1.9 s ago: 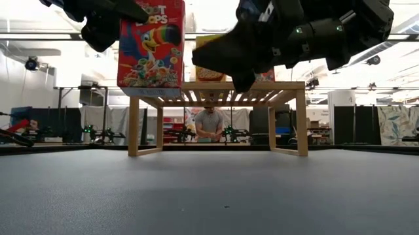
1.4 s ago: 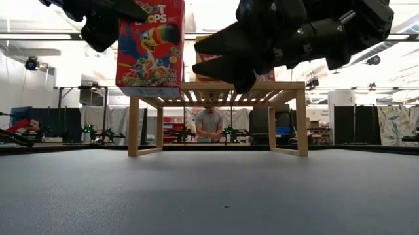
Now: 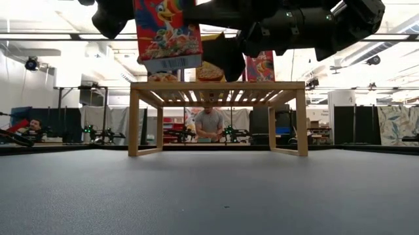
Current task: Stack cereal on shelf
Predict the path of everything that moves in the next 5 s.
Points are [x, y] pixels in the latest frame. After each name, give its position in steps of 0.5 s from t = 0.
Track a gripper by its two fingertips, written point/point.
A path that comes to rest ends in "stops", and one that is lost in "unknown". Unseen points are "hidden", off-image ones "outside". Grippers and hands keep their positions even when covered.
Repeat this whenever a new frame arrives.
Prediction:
red Froot Loops cereal box: [166, 20] [186, 17] [205, 14] [248, 10] [277, 31] [271, 53] [268, 55] [264, 57] stops
robot's left gripper: [160, 9]/outside [162, 8]/outside [146, 18]/outside [143, 7]/outside outside outside [126, 2]/outside [126, 2]/outside [126, 2]/outside outside outside
robot's right gripper: [182, 24]/[182, 51] [182, 30]/[182, 48] [192, 28]/[191, 44] [250, 19]/[248, 30] [280, 38]/[277, 45] [277, 58]/[273, 64] [268, 69]/[265, 74] [269, 69]/[265, 76] [273, 71]/[269, 79] [287, 64]/[283, 71] [302, 51]/[300, 57]

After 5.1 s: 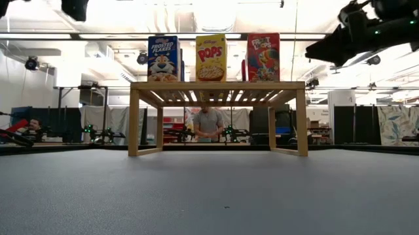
robot's left gripper: outside [104, 24]/[100, 15] [105, 39]/[105, 39] [105, 52]/[105, 52] [104, 56]/[104, 56] stops
robot's right gripper: [305, 48]/[304, 52] [318, 46]/[317, 47] [320, 50]/[320, 50] [318, 66]/[318, 66] [317, 85]/[317, 85] [317, 90]/[317, 90] stops

